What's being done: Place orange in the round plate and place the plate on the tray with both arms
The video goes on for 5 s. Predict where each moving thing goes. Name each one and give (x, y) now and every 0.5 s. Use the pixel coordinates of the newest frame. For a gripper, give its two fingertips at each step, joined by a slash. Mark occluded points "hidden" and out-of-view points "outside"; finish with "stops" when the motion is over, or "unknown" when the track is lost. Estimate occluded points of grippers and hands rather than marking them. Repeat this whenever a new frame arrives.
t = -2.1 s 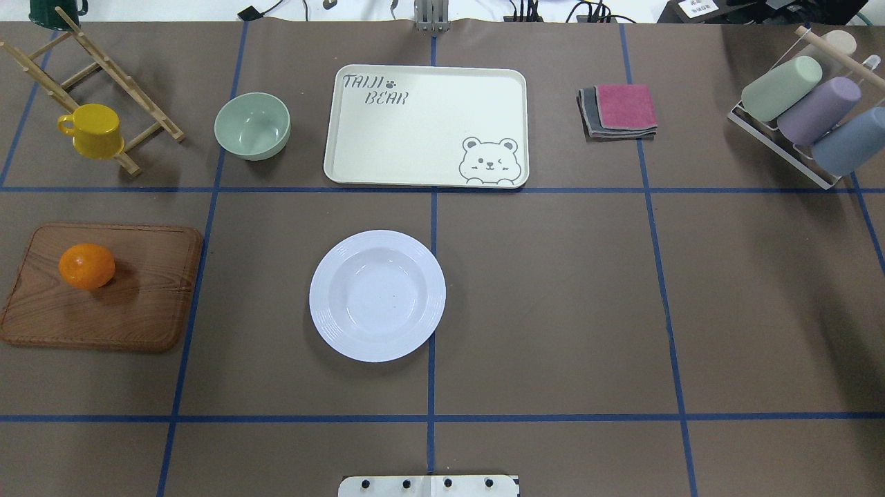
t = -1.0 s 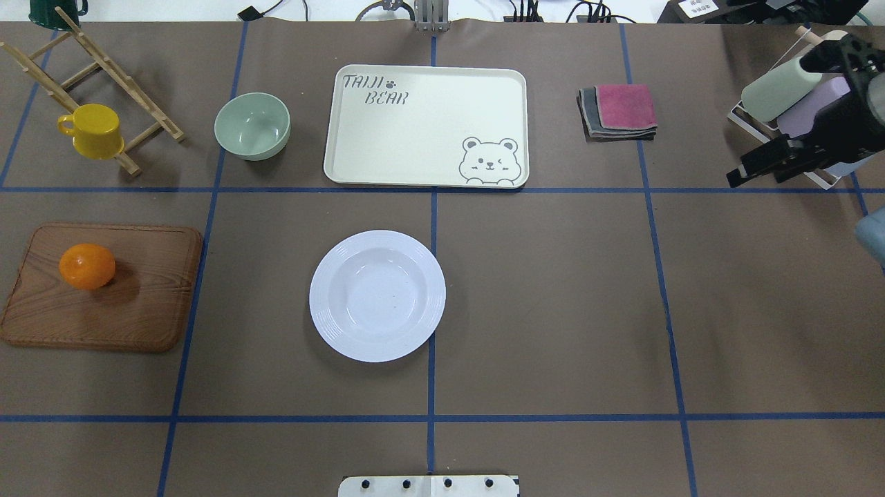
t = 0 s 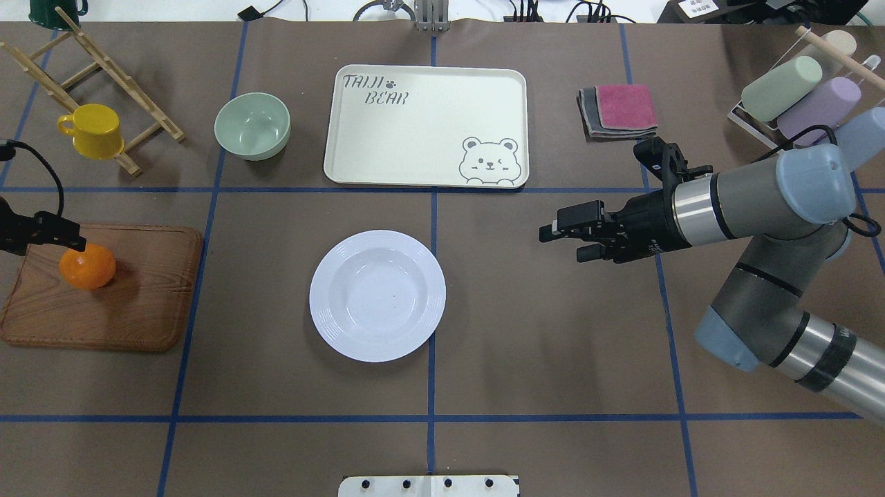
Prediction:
orange: (87, 266) (87, 266) (87, 266) (89, 266) (93, 265) (144, 253) (229, 237) (313, 276) (343, 297) (355, 296) (357, 294)
robot's left gripper: (23, 248)/(78, 244) (46, 257)/(100, 253) (56, 257)/(108, 254) (64, 260)/(113, 256) (74, 262)/(115, 257) (105, 244)/(145, 238) (213, 235)/(252, 222) (292, 273)/(333, 261) (323, 295)/(365, 284) (327, 292)/(376, 279) (320, 283)/(371, 270)
robot's right gripper: (539, 236)/(574, 255) (517, 250)/(551, 269) (510, 257)/(544, 274) (507, 257)/(541, 275) (499, 261)/(533, 278) (462, 262)/(497, 279) (433, 258)/(468, 276) (433, 264)/(468, 281) (426, 279)/(461, 295) (420, 287)/(456, 302) (413, 287)/(449, 302)

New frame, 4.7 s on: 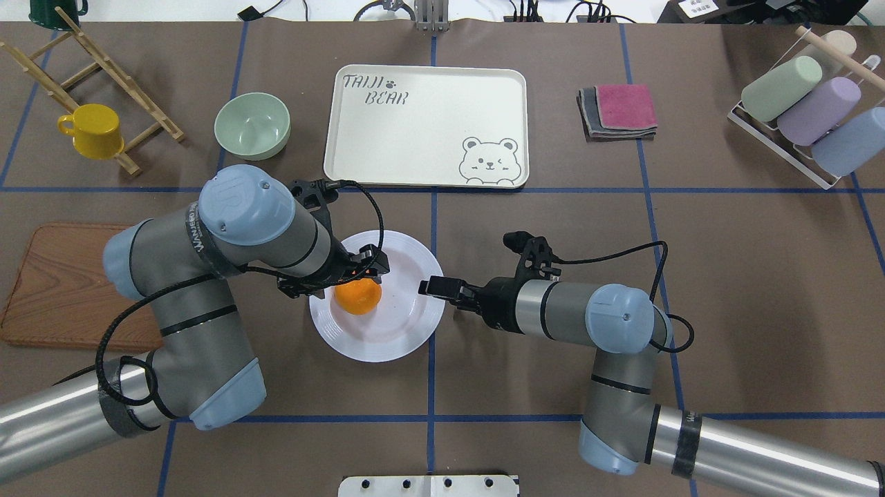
orange: (358, 293) (357, 295) (356, 298) (334, 284) (320, 268) (332, 198) (370, 111) (406, 94) (413, 103) (418, 111) (424, 115)
round white plate: (378, 295) (376, 295) (374, 295) (356, 287) (344, 270) (353, 204) (384, 124) (417, 107) (426, 113) (431, 120) (433, 126)
robot's left gripper: (323, 289)/(375, 276) (315, 276)/(366, 263) (309, 269)/(360, 256) (303, 258)/(354, 246) (269, 233)/(322, 222) (169, 201)/(222, 200) (116, 195)/(169, 201) (108, 193)/(161, 201) stops
robot's right gripper: (418, 288)/(454, 303) (408, 286)/(444, 301) (399, 287)/(427, 299) (393, 281)/(399, 285) (386, 267)/(387, 268) (394, 214)/(396, 215) (422, 128)/(423, 130) (450, 123)/(450, 125) (453, 128)/(454, 130) (447, 132)/(465, 151) (512, 153)/(562, 158)

